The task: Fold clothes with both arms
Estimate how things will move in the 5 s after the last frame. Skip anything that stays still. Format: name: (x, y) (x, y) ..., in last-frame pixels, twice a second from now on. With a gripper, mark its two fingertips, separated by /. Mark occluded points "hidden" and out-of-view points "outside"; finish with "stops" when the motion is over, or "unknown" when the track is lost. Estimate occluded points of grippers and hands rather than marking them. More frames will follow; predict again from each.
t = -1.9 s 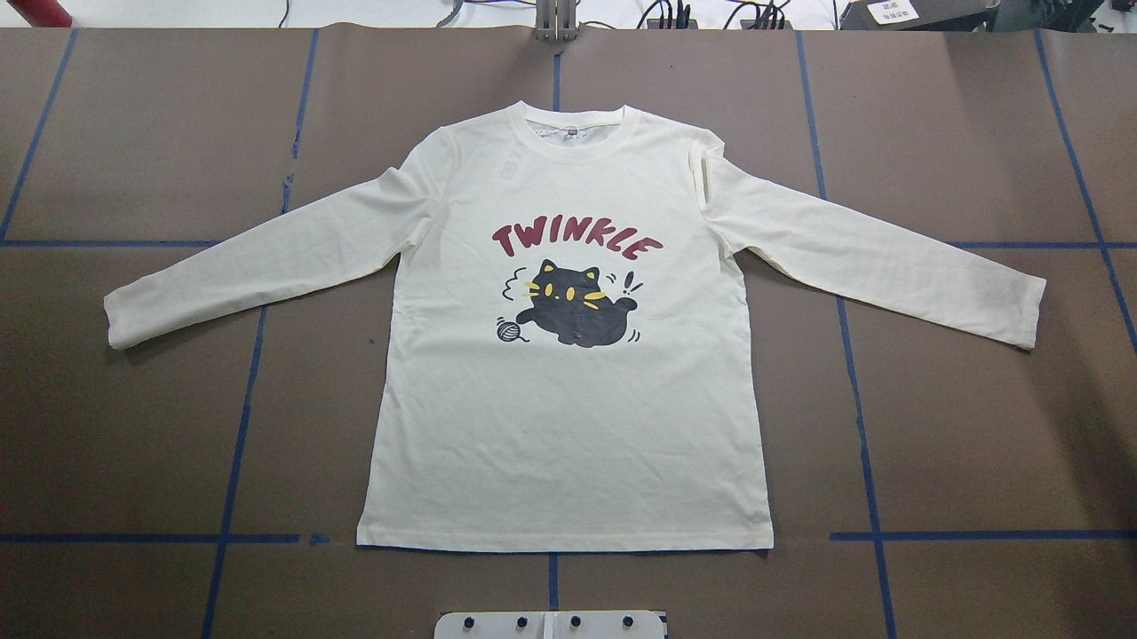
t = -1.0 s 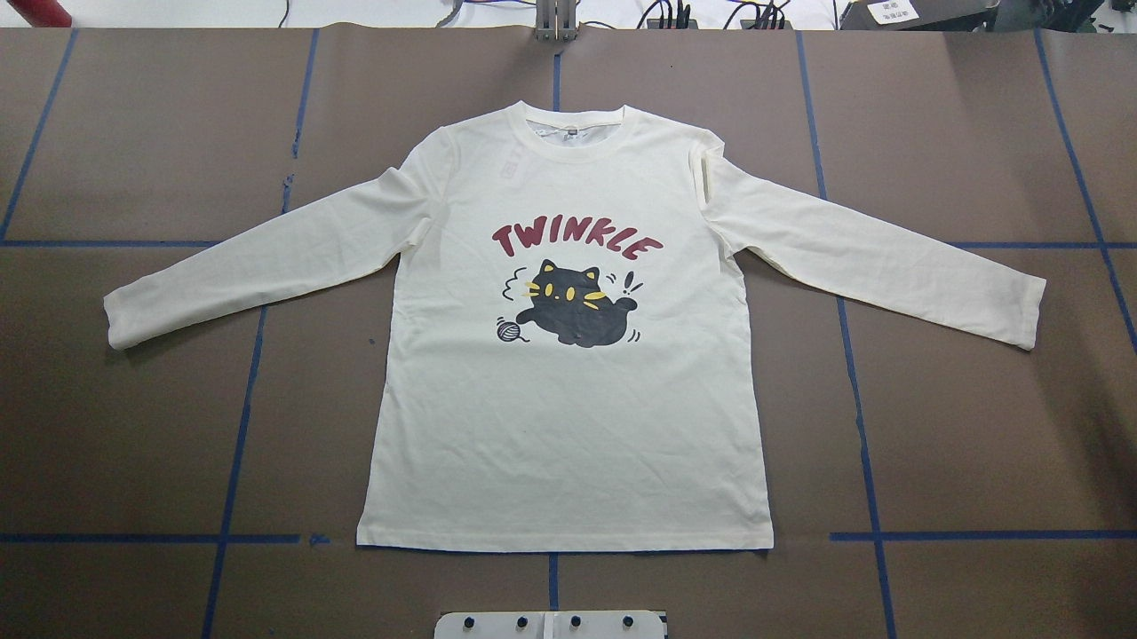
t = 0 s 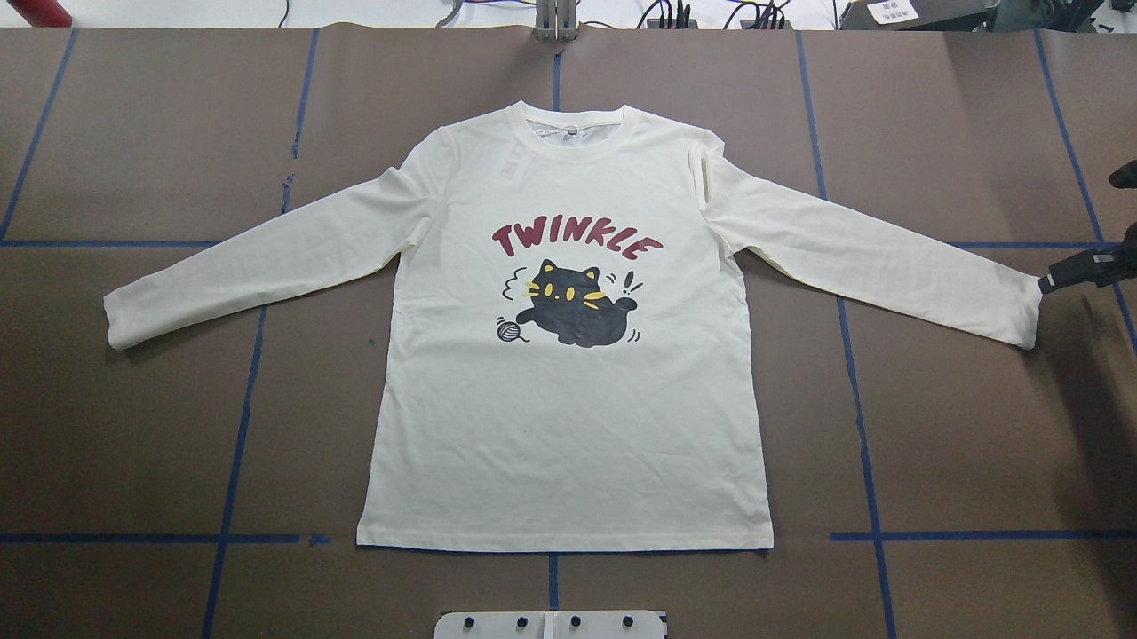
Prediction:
cream long-sleeve shirt: (568, 327) (568, 327) (568, 327) (567, 327) (563, 327) (549, 327) (533, 327) stops
robot's right gripper: (1040, 290)/(1091, 284) (1020, 288)/(1068, 284) (1025, 288)/(1044, 287) (1016, 275)/(1018, 275) (985, 256)/(986, 256) (806, 203)/(807, 203) (544, 191)/(546, 191) (431, 232)/(433, 232) (402, 259)/(404, 259) (391, 252)/(393, 252) (370, 247)/(385, 250)

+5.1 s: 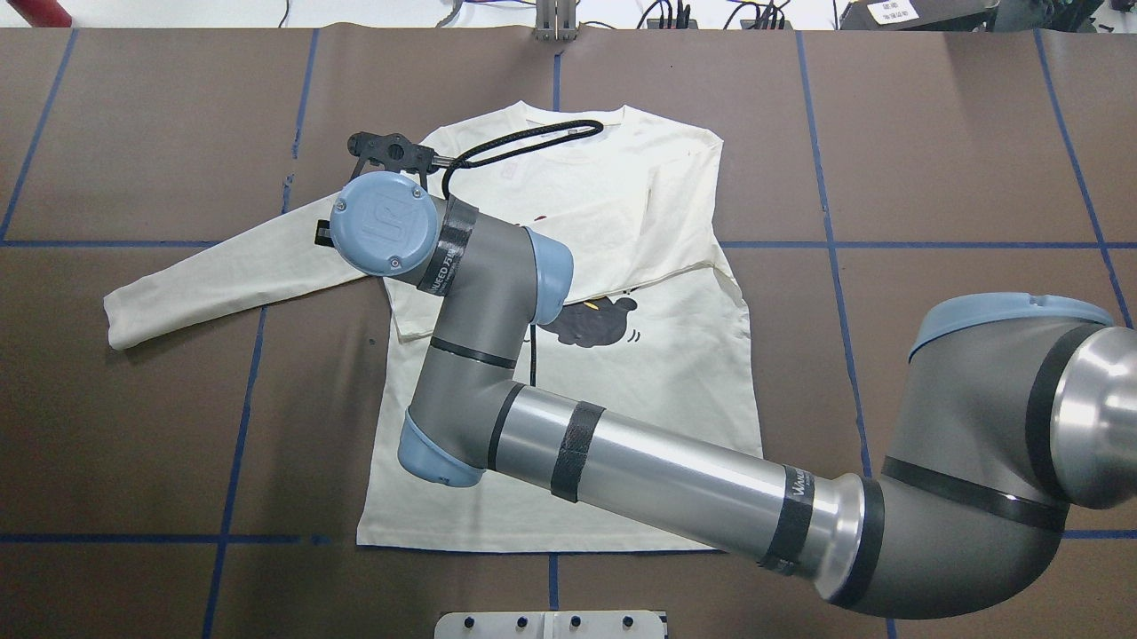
cream long-sleeve shirt: (528, 328) (528, 328) (528, 328) (528, 328) (528, 328) (529, 328) (530, 328) (539, 329) (556, 330) (564, 332) (570, 333)
robot's left gripper: outside outside (19, 258)/(73, 274) (77, 282)/(128, 288) (99, 299)/(141, 304) (119, 303)/(136, 305) (163, 296)/(165, 297) (240, 240)/(242, 239) (469, 195)/(472, 195) (718, 281)/(720, 280) (753, 309)/(755, 308)
robot's right gripper: (368, 247)/(385, 250) (404, 209)/(455, 230) (595, 169)/(642, 193) (704, 160)/(751, 183) (717, 163)/(767, 188) (715, 159)/(774, 189) (728, 168)/(788, 198) (752, 176)/(811, 206) (856, 184)/(916, 209) (900, 180)/(961, 202) (904, 179)/(964, 202)

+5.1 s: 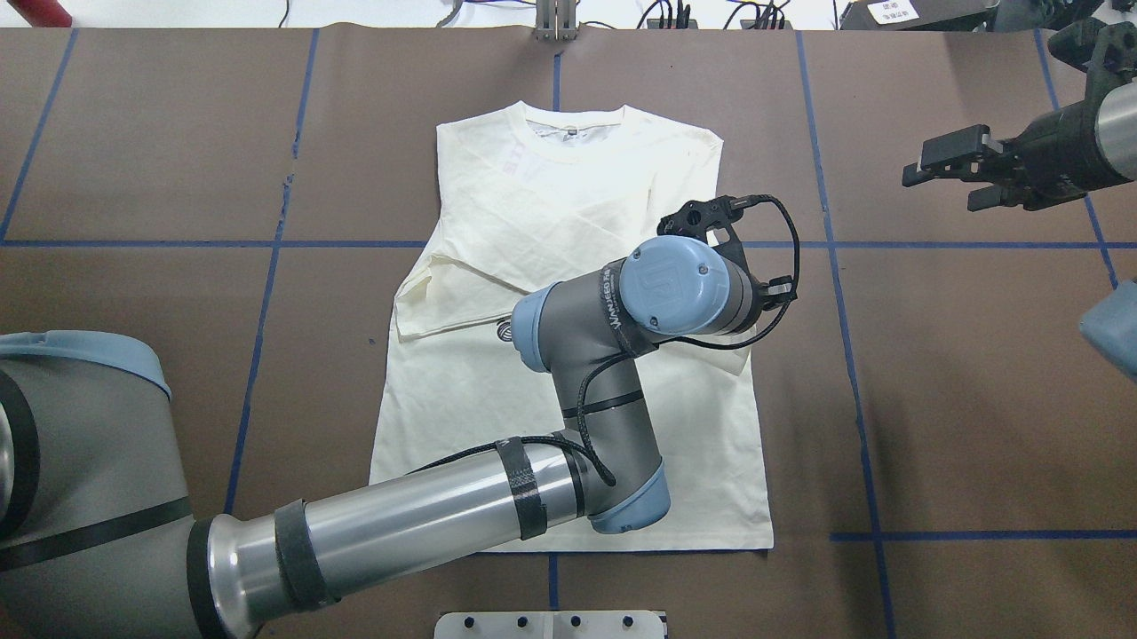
robot's left gripper: (752, 307)/(755, 306) (735, 280)/(774, 263) (574, 252)/(631, 231) (431, 263)/(482, 258) (405, 268)/(456, 261) stops
robot's right gripper: (904, 179)/(964, 202) (887, 190)/(947, 215) (800, 280)/(861, 309) (719, 405)/(780, 429) (725, 487)/(782, 506) (738, 515)/(767, 525) (755, 528)/(761, 530) (752, 531)/(785, 542) (753, 538)/(784, 548) (757, 545)/(778, 551) (767, 548)/(767, 548)

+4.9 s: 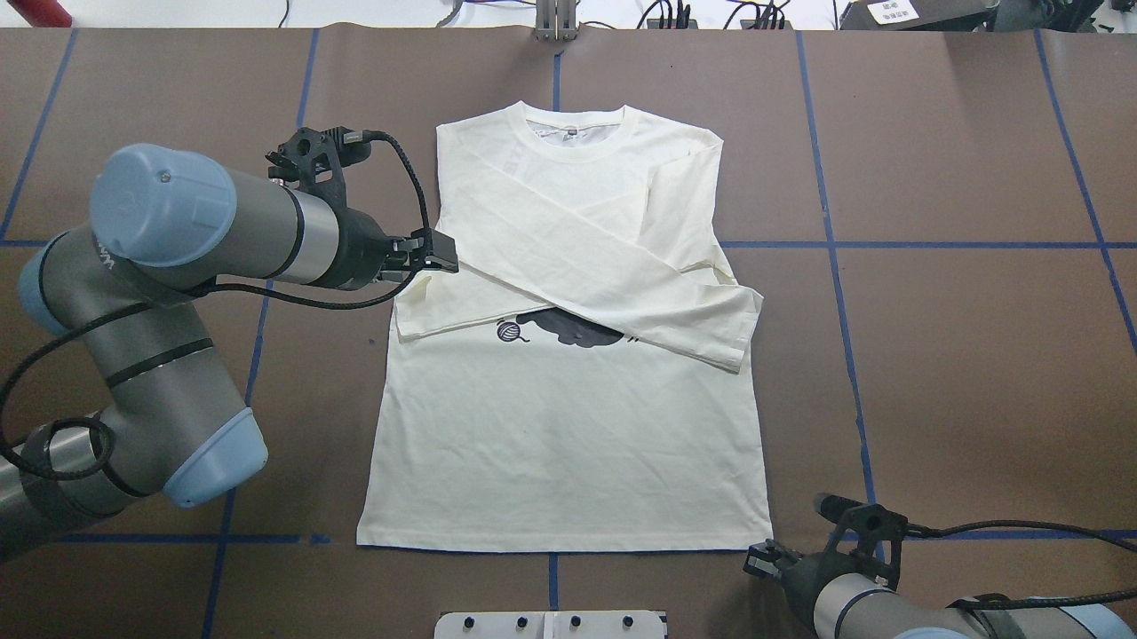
robot's left gripper: (404, 273)/(454, 264) (379, 281)/(429, 270) (345, 359)/(396, 343) (337, 483)/(385, 463) (339, 529)/(385, 509) (342, 535)/(386, 518) (345, 540)/(384, 525) (363, 538)/(377, 532) (381, 534)/(381, 534) (361, 555)/(362, 555) (385, 510)/(386, 510)
robot's right gripper: (765, 548)/(769, 549) (763, 540)/(763, 540) (760, 536)/(760, 536) (758, 536)/(758, 536) (758, 537)/(758, 537) (758, 537)/(758, 537) (758, 537)/(758, 537) (758, 537)/(758, 537) (753, 539)/(753, 539) (743, 566)/(743, 566) (744, 505)/(744, 505)

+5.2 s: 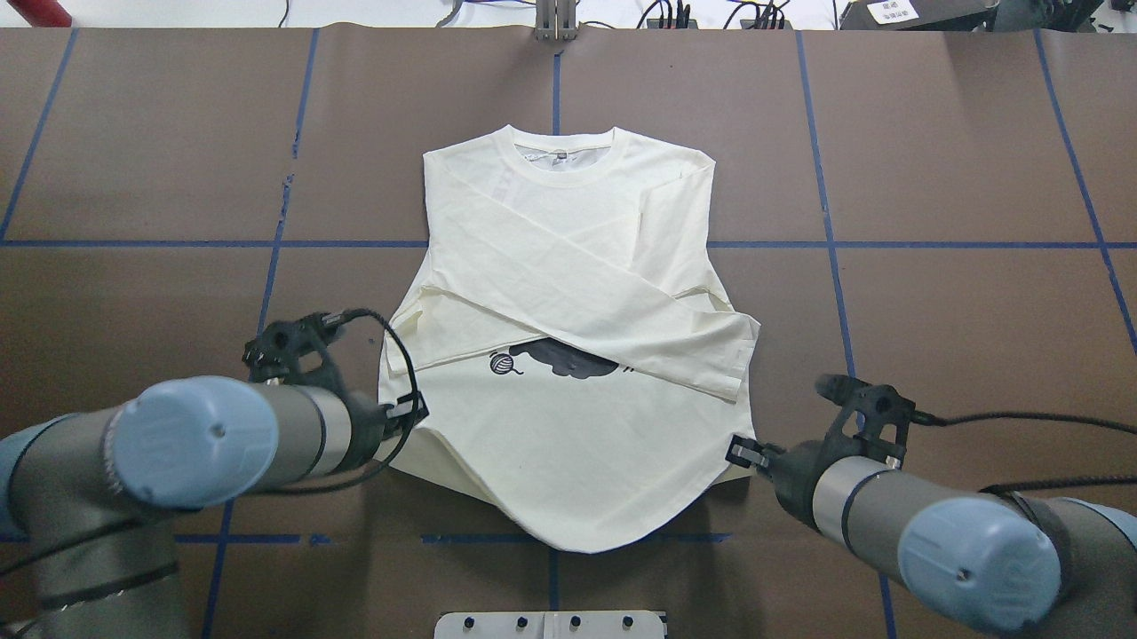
cream long-sleeve shirt: (568, 335) (565, 280) (563, 251) (561, 245) (560, 240) (560, 240) (560, 240) (560, 240) (560, 240) (564, 244) (582, 260)
robot's left gripper: (402, 423)/(402, 423) (390, 248)/(391, 248) (390, 176)/(391, 176) (383, 171)/(383, 171) (385, 171)/(385, 170) (372, 175)/(395, 165) (371, 169)/(400, 157) (366, 171)/(395, 159) (363, 174)/(392, 163) stops
robot's right gripper: (741, 444)/(741, 444) (729, 297)/(729, 297) (727, 193)/(727, 193) (730, 154)/(730, 154) (716, 154)/(716, 154) (699, 164)/(716, 171) (715, 214)/(767, 243) (716, 282)/(768, 321) (714, 299)/(757, 335) (717, 308)/(745, 331) (729, 318)/(732, 320)

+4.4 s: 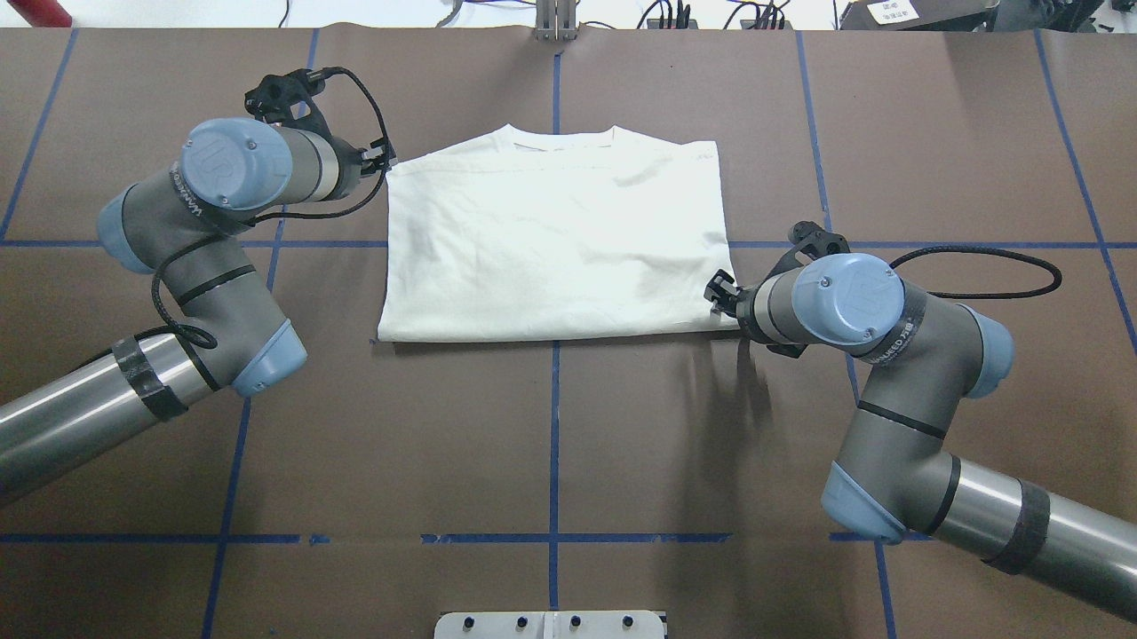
cream long-sleeve shirt: (560, 240) (578, 256) (595, 272) (642, 358) (659, 403) (659, 405) (659, 405) (655, 403) (625, 391) (581, 342) (558, 294)
robot's left gripper: (359, 177)/(388, 165) (357, 177)/(385, 166) (361, 176)/(389, 164) (377, 203)/(406, 191) (404, 270)/(442, 253) (432, 345)/(469, 329) (429, 353)/(461, 340) (439, 350)/(454, 344) (426, 303)/(427, 302) (440, 189)/(441, 188) (463, 112)/(465, 112)
robot's right gripper: (716, 308)/(746, 332) (728, 317)/(734, 322) (751, 358)/(754, 360) (753, 536)/(756, 538) (736, 519)/(773, 551) (748, 390)/(805, 443) (738, 367)/(794, 419) (737, 365)/(793, 417) (737, 365)/(792, 416) (717, 336)/(770, 388) (676, 321)/(728, 373)

